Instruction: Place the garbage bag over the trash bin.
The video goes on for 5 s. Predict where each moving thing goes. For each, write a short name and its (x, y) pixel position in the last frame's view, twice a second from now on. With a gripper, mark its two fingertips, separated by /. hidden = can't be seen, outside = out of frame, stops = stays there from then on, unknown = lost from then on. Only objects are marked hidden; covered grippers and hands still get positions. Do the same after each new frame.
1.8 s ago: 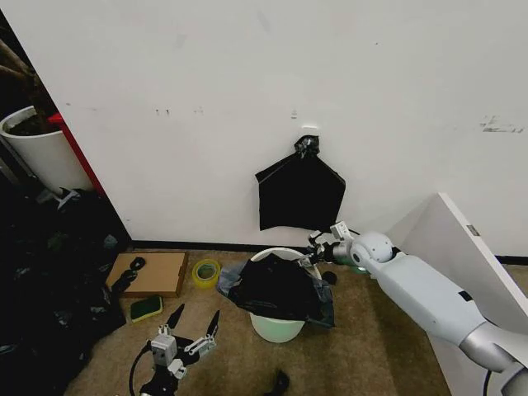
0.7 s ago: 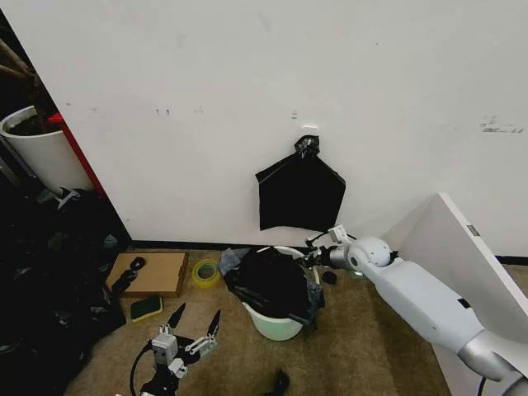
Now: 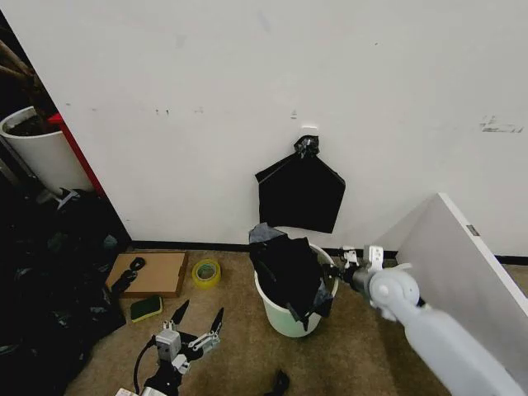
black garbage bag: (289, 275) (277, 265) (281, 278) (278, 285) stops
pale green trash bin: (295, 289) (281, 282) (285, 298) (280, 303) stops
robot's left gripper: (188, 301)/(220, 308) (189, 300)/(221, 307) (191, 301)/(222, 309) (191, 301)/(223, 309) (191, 301)/(222, 308) (200, 299)/(232, 308) (203, 294)/(234, 297) (233, 287)/(261, 285) (240, 289)/(266, 284) (241, 291)/(264, 285) (246, 288)/(261, 283)
robot's right gripper: (325, 263)/(324, 263) (317, 265)/(316, 264) (321, 282)/(320, 282) (316, 291)/(316, 291) (311, 294)/(309, 293) (324, 292)/(306, 285) (333, 290)/(303, 283) (340, 289)/(309, 283) (343, 291)/(312, 285) stops

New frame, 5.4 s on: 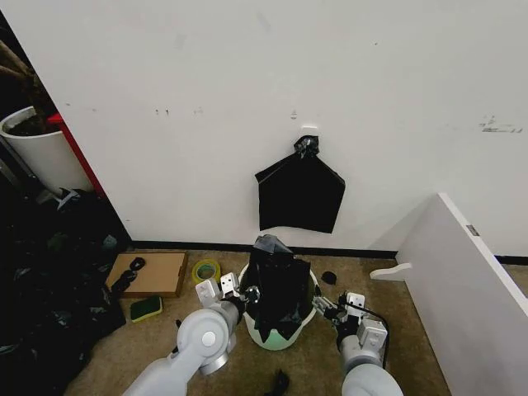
black garbage bag: (277, 288) (277, 288) (269, 284) (257, 279) (249, 276) (256, 281) (275, 288) stops
robot's left gripper: (251, 288)/(259, 284) (252, 289)/(255, 288) (246, 289)/(246, 289) (225, 292)/(225, 292) (222, 296)/(222, 296) (210, 302)/(223, 297) (204, 302)/(236, 296) (218, 297)/(249, 292) (200, 302)/(231, 297) (201, 309)/(232, 304) (203, 308)/(234, 304)
robot's right gripper: (350, 293)/(318, 285) (350, 294)/(319, 286) (352, 295)/(321, 286) (348, 292)/(317, 283) (347, 291)/(316, 283) (345, 291)/(314, 283) (344, 291)/(313, 283) (345, 291)/(314, 283) (327, 298)/(295, 295) (309, 327)/(277, 318) (300, 325)/(273, 315)

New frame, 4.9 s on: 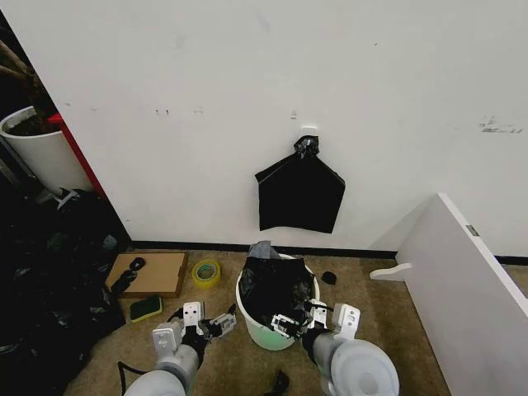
black garbage bag: (276, 289) (276, 290) (276, 290) (267, 275) (259, 280) (252, 286) (252, 287) (250, 290) (251, 295) stops
robot's left gripper: (203, 308)/(234, 304) (203, 308)/(235, 304) (203, 307)/(234, 303) (207, 290)/(240, 286) (221, 276)/(253, 274) (219, 257)/(249, 254) (236, 275)/(265, 269) (226, 290)/(254, 284) (228, 287)/(254, 280) (231, 285)/(255, 279) (238, 288)/(247, 286)
robot's right gripper: (302, 326)/(273, 315) (291, 322)/(276, 316) (277, 316)/(277, 316) (256, 304)/(256, 304) (241, 322)/(241, 322) (230, 331)/(230, 331) stops

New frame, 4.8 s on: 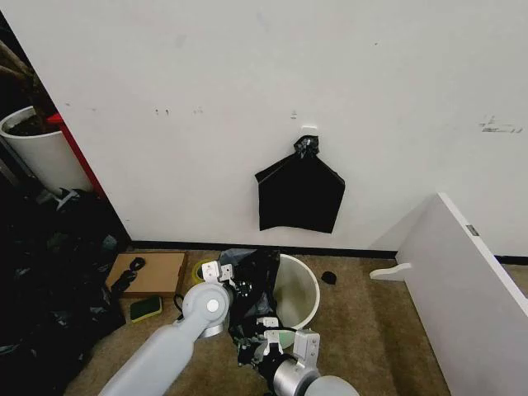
black garbage bag: (252, 297) (250, 300) (247, 287) (245, 273) (243, 287) (241, 295) (242, 297) (243, 295) (245, 293) (248, 292) (253, 290)
pale green trash bin: (277, 302) (274, 298) (267, 286) (261, 274) (260, 288) (261, 297) (261, 302) (260, 305) stops
robot's left gripper: (236, 287)/(250, 283) (241, 289)/(241, 289) (235, 281)/(235, 281) (225, 265)/(225, 265) (224, 267)/(224, 267) (227, 272)/(227, 272) stops
robot's right gripper: (231, 332)/(231, 332) (235, 331)/(226, 331) (259, 311)/(233, 311) (292, 274)/(258, 278) (288, 254)/(257, 279) (271, 241)/(247, 268) (255, 255)/(244, 270) (243, 263)/(243, 263) (259, 248)/(259, 248) (280, 239)/(280, 239) (288, 246)/(288, 246)

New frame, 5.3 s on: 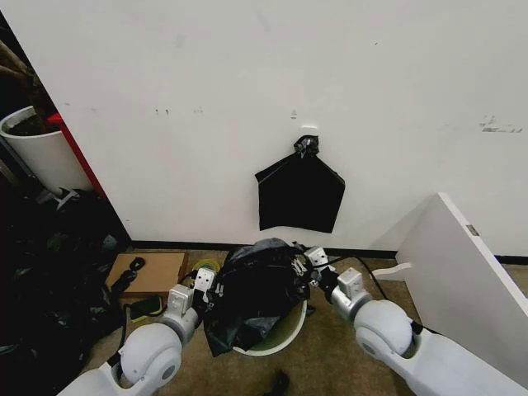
pale green trash bin: (261, 305) (259, 298) (258, 295) (258, 297) (258, 295) (257, 292) stops
robot's right gripper: (294, 244)/(287, 248) (308, 253)/(284, 261) (303, 283)/(275, 287) (297, 284)/(286, 284) (297, 282)/(297, 282) (314, 279)/(314, 279) (320, 292)/(320, 292) (313, 294)/(311, 295) (331, 280)/(314, 281) (344, 278)/(324, 270) (313, 280)/(287, 302)

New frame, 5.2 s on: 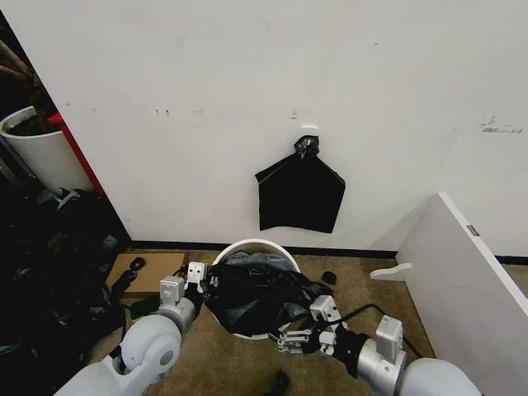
black garbage bag: (264, 294) (269, 299) (272, 298) (274, 296) (275, 292) (275, 291) (274, 289) (272, 287) (266, 284) (262, 276) (257, 269)
pale green trash bin: (256, 290) (261, 293) (264, 293) (268, 290) (270, 286) (269, 284) (268, 282) (266, 279) (260, 273) (255, 267) (249, 262)
robot's left gripper: (219, 267)/(219, 267) (224, 270)/(225, 270) (226, 270)/(226, 270) (229, 271)/(229, 271) (230, 268)/(230, 268) (233, 268)/(234, 268) (239, 279)/(239, 279) (231, 275)/(232, 275) (225, 267)/(225, 267) (220, 258)/(220, 258) (216, 261)/(216, 260)
robot's right gripper: (292, 294)/(265, 319) (287, 302)/(270, 318) (276, 305)/(273, 308) (263, 321)/(263, 321) (272, 333)/(272, 333) (276, 338)/(276, 338) (287, 329)/(287, 329) (285, 322)/(278, 341) (278, 343)/(267, 391) (274, 336)/(260, 387) (283, 297)/(260, 338)

